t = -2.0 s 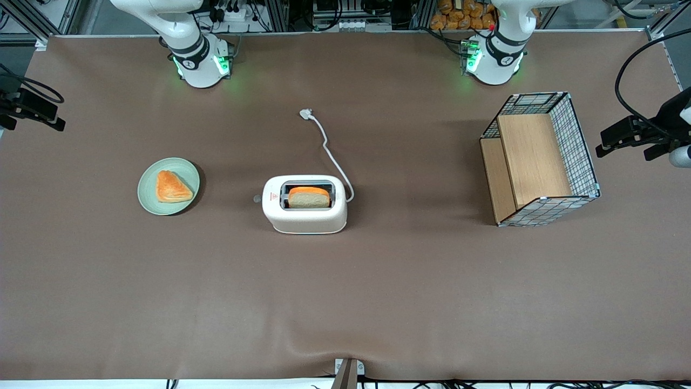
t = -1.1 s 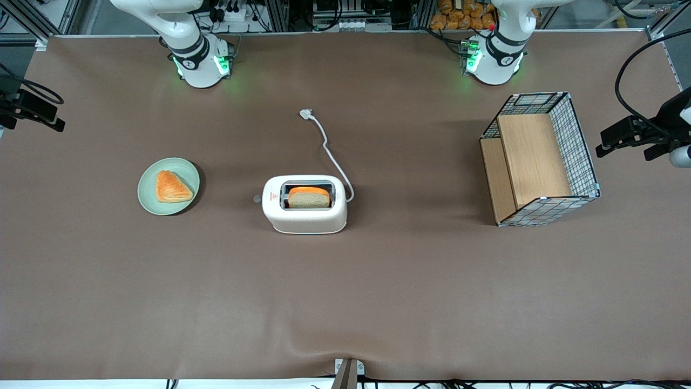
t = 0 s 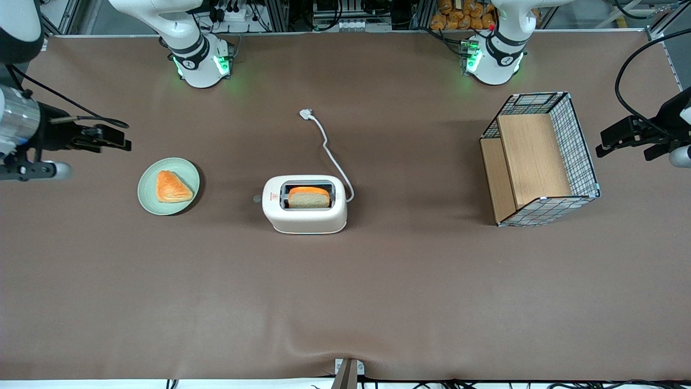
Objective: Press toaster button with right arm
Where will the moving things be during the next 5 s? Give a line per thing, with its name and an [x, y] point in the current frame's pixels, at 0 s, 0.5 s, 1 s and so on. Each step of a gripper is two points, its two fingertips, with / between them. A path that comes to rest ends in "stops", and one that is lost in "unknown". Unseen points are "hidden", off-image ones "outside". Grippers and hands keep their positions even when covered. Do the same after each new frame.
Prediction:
gripper: [103, 149]/[131, 147] [155, 158]/[156, 158] [200, 166]/[200, 166] [230, 179]/[230, 179] [242, 189]/[242, 189] [249, 194]/[249, 194] [252, 198]/[252, 198] [256, 200]/[256, 199] stops

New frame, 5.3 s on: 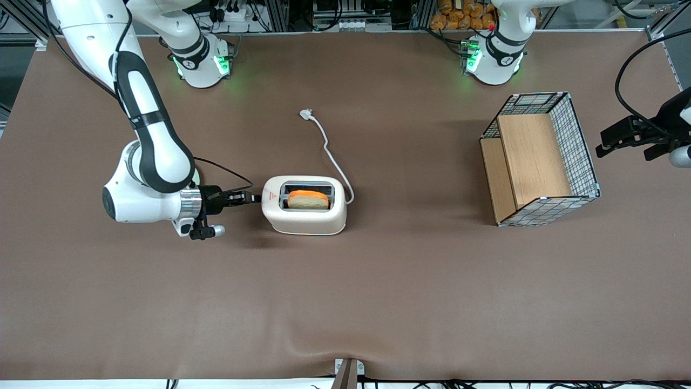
gripper: [260, 198]/[260, 198] [261, 199]/[261, 199] [259, 199]/[259, 199] [259, 199]/[260, 199] [260, 200]/[260, 200] [260, 201]/[260, 201] [260, 200]/[261, 200] [247, 199]/[255, 198] [184, 194]/[203, 191] [112, 191]/[143, 185] [56, 172]/[96, 168]

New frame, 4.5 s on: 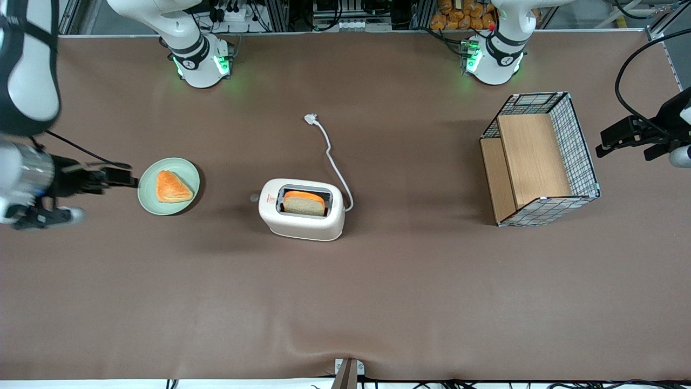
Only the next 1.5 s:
gripper: [104, 190]/[137, 184] [54, 171]/[94, 168] [47, 149]/[88, 148] [42, 144]/[84, 143]

